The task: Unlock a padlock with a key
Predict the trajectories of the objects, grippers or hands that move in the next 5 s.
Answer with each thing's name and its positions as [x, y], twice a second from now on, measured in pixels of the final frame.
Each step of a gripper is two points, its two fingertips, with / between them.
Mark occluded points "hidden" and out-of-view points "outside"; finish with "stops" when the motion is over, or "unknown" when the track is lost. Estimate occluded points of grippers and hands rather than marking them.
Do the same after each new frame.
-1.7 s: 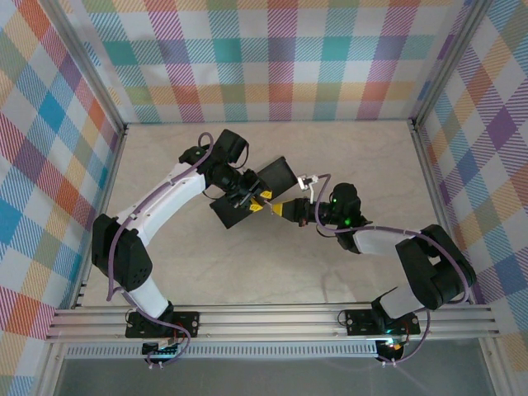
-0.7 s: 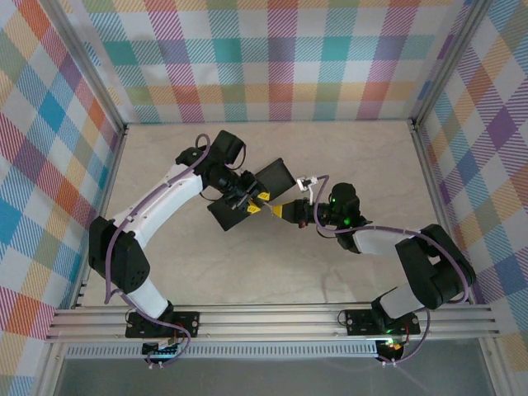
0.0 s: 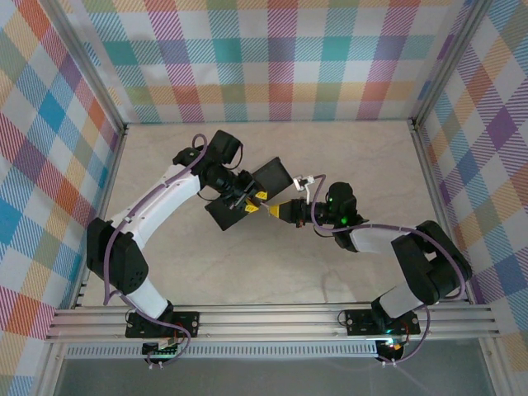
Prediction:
black box: [249, 194] [247, 194] [244, 195] [242, 196] [241, 196] [241, 196] [238, 196] stops
small padlock: [254, 200] [251, 200] [249, 201] [246, 201] [245, 201] [245, 201] [243, 200] [242, 201] stops
silver keys on a ring: [267, 209] [267, 211] [267, 213] [266, 215] [262, 209] [258, 209] [255, 209] [254, 208] stops
robot's left gripper: [260, 202]/[266, 196] [259, 202]/[265, 195] [255, 202]/[261, 195] [251, 203]/[257, 197] [251, 203]/[256, 197] [251, 203]/[256, 197] [249, 204]/[254, 197] [246, 205]/[252, 199] [246, 204]/[252, 197] stops
robot's right gripper: [270, 204]/[270, 204] [268, 204]/[268, 204] [267, 205]/[267, 205] [268, 211]/[268, 211] [264, 205]/[264, 205] [260, 205]/[260, 205] [257, 205]/[257, 205] [253, 204]/[253, 204] [249, 200]/[249, 200] [260, 204]/[264, 201] [256, 214]/[262, 206]

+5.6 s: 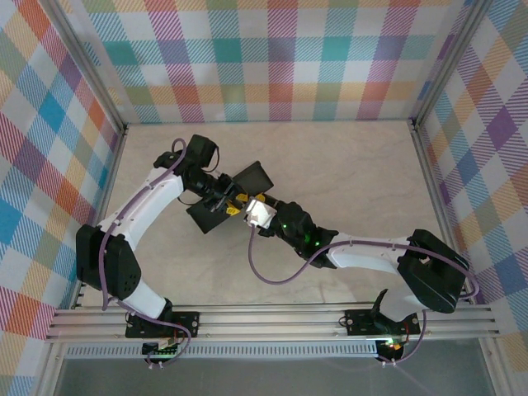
black box: [230, 197] [232, 196] [232, 196] [232, 196] [233, 194] [234, 191] [235, 190] [234, 189] [231, 185] [228, 181] [237, 171]
small padlock: [235, 203] [237, 202] [238, 201] [238, 201] [238, 200] [240, 196] [241, 196] [240, 195] [237, 193] [233, 190] [235, 188]
silver keys on a ring: [248, 208] [247, 208] [245, 207] [247, 207] [248, 206] [249, 203] [249, 201] [248, 199] [245, 197] stops
robot's left gripper: [240, 204]/[246, 198] [243, 203]/[248, 196] [243, 203]/[249, 196] [244, 202]/[249, 196] [244, 202]/[249, 196] [246, 198]/[252, 191] [247, 197]/[252, 191] [247, 197]/[253, 191] [246, 194]/[251, 187] [239, 191]/[245, 185] [240, 188]/[246, 185]
robot's right gripper: [252, 203]/[259, 194] [251, 206]/[256, 197] [248, 209]/[253, 200] [245, 203]/[251, 195] [261, 194]/[268, 189] [252, 203]/[256, 203] [252, 198]/[254, 198] [252, 194]/[253, 195] [251, 191]/[251, 191] [244, 190]/[244, 190] [245, 190]/[245, 190]

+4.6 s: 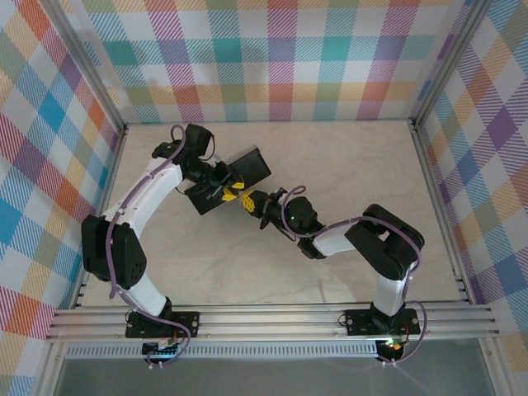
black box: [228, 180] [239, 169] [256, 160] [248, 169] [239, 177] [233, 184] stops
robot's right gripper: [244, 190]/[244, 190] [246, 190]/[246, 190] [249, 190]/[249, 190] [254, 184]/[252, 188] [264, 178]/[268, 181] [255, 209]/[260, 199] [246, 205]/[249, 195] [248, 196]/[251, 188] [248, 195]/[251, 187] [248, 191]/[249, 187] [249, 188]/[250, 187]

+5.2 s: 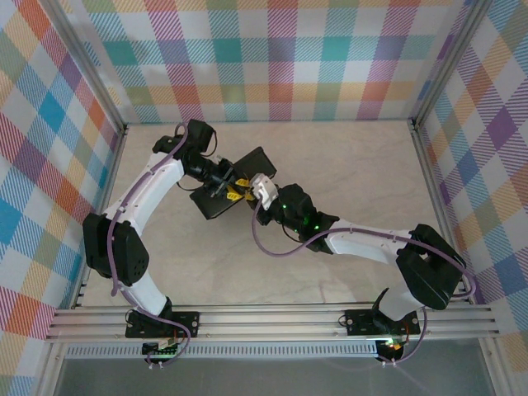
robot's right gripper: [250, 188]/[251, 187] [251, 186]/[251, 186] [251, 188]/[251, 188] [254, 187]/[256, 188] [258, 191]/[263, 186] [248, 197]/[249, 191] [245, 191]/[247, 185] stops

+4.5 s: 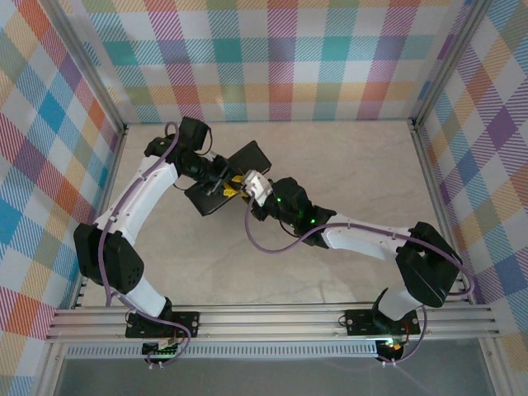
robot's right gripper: [244, 185]/[245, 184] [243, 184]/[243, 184] [242, 185]/[242, 185] [250, 174]/[253, 173] [244, 178]/[247, 176] [242, 180]/[245, 180] [244, 180]/[247, 180] [243, 184]/[247, 184] [241, 185]/[247, 186] stops

